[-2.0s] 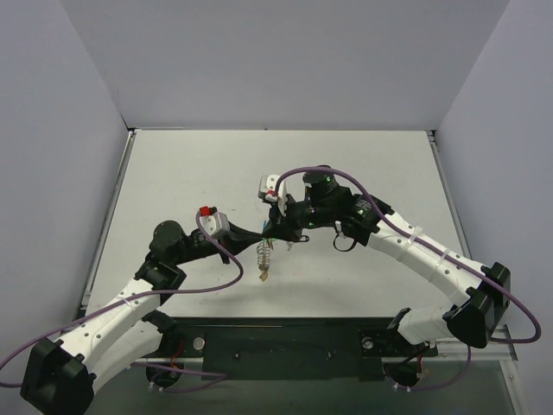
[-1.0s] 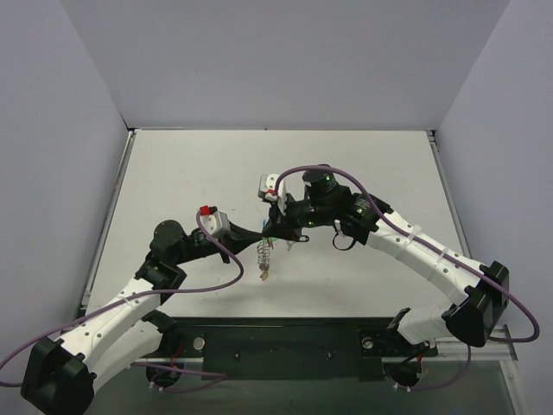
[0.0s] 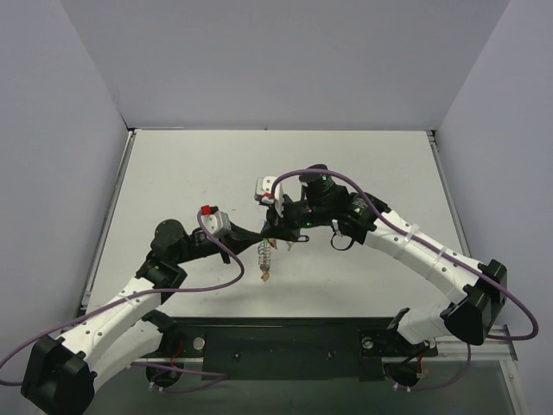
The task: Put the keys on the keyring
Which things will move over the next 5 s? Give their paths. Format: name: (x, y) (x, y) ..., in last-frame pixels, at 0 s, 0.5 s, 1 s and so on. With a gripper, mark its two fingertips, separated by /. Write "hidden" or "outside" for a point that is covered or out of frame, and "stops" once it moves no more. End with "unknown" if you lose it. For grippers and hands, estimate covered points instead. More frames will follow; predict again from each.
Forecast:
robot's right gripper: (260, 235)/(261, 232) (260, 236)/(260, 233) (261, 236)/(261, 234) (262, 237)/(262, 234) (264, 238)/(264, 236) (265, 239)/(265, 237) (266, 240)/(266, 238) (266, 243)/(266, 240) (266, 243)/(266, 241) (267, 244)/(267, 240) (272, 246)/(272, 239)

